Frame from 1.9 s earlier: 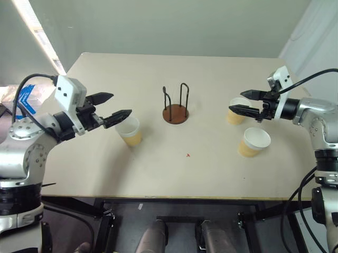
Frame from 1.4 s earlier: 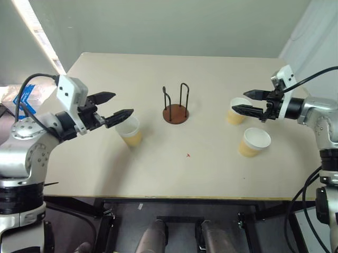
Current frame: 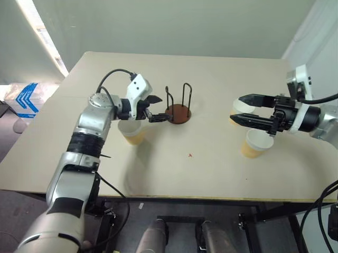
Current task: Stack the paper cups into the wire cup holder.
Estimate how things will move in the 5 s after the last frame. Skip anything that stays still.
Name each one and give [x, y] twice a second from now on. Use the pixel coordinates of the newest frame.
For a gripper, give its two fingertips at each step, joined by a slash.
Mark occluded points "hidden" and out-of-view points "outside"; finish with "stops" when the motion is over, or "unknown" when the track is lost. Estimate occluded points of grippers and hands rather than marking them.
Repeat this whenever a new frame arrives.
wire cup holder with wooden base: [177, 107] [180, 107] [182, 107] [194, 123] [206, 140] [205, 149] [205, 151] [203, 151] [201, 151] stops
yellow and white paper cup: [242, 112] [244, 112] [245, 112] [247, 113] [249, 113] [246, 113] [247, 113] [244, 112] [242, 112] [241, 110] [235, 106]
yellow and white paper cup: [132, 130] [134, 130] [136, 129] [138, 129] [141, 128] [139, 130] [138, 130] [135, 131] [133, 132] stops
left gripper: [163, 100]/[173, 117] [172, 101]/[182, 116] [182, 102]/[190, 114] [194, 119]/[199, 126] [206, 135]/[208, 139] [202, 148]/[205, 152] [192, 144]/[192, 162] [169, 122]/[173, 144] [150, 109]/[158, 130] [149, 109]/[157, 131] [156, 115]/[160, 139]
right gripper: [239, 99]/[230, 116] [240, 98]/[231, 116] [242, 96]/[231, 116] [250, 103]/[241, 126] [258, 110]/[251, 137] [254, 111]/[248, 138] [254, 111]/[249, 137] [251, 100]/[244, 123] [245, 99]/[239, 119] [242, 108]/[239, 121] [239, 107]/[232, 115]

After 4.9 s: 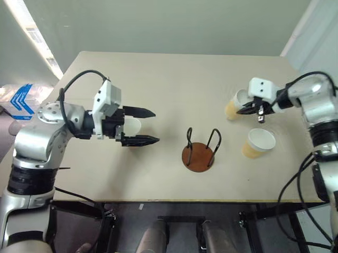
yellow and white paper cup: [239, 105] [219, 111] [209, 122] [200, 142] [198, 147] [198, 147] [198, 147] [198, 147] [199, 147] [201, 148] [203, 149]
yellow and white paper cup: [132, 132] [128, 132] [128, 132] [128, 132] [128, 132] [129, 132] [130, 132] [138, 129] [167, 113] [195, 113] [208, 127]
left gripper: [156, 115]/[160, 140] [158, 115]/[161, 138] [159, 114]/[162, 137] [159, 113]/[161, 137] [136, 123]/[138, 148] [132, 128]/[134, 148] [135, 132]/[137, 146] [143, 135]/[145, 139] [168, 115]/[172, 124] [193, 114]/[198, 125] [207, 129]/[209, 138]
right gripper: [242, 105]/[236, 113] [227, 114]/[218, 126] [215, 126]/[209, 136] [204, 126]/[207, 145] [214, 111]/[215, 134] [217, 108]/[216, 132] [216, 109]/[215, 132] [220, 110]/[220, 134] [234, 123]/[238, 151] [243, 127]/[247, 156] [245, 126]/[245, 155]

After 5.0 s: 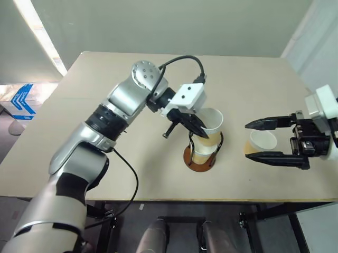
yellow and white paper cup: [208, 127] [204, 133] [203, 141] stops
yellow and white paper cup: [260, 144] [263, 144] [261, 144] [260, 143] [258, 142] [240, 136] [223, 129] [209, 125] [204, 135] [202, 138] [201, 138]
left gripper: [207, 129]/[209, 138] [203, 135]/[204, 145] [197, 102]/[195, 126] [180, 96]/[180, 123] [160, 108]/[163, 132] [162, 109]/[164, 134] [163, 111]/[164, 135] [164, 112]/[165, 137] [161, 110]/[163, 134] [150, 105]/[157, 126] [132, 104]/[146, 119]
right gripper: [245, 126]/[245, 155] [246, 126]/[246, 155] [252, 129]/[246, 152] [255, 133]/[250, 152] [254, 139]/[252, 152] [240, 136]/[238, 147] [225, 132]/[223, 142] [213, 132]/[211, 140] [212, 112]/[213, 130] [233, 99]/[227, 116] [254, 105]/[242, 114]

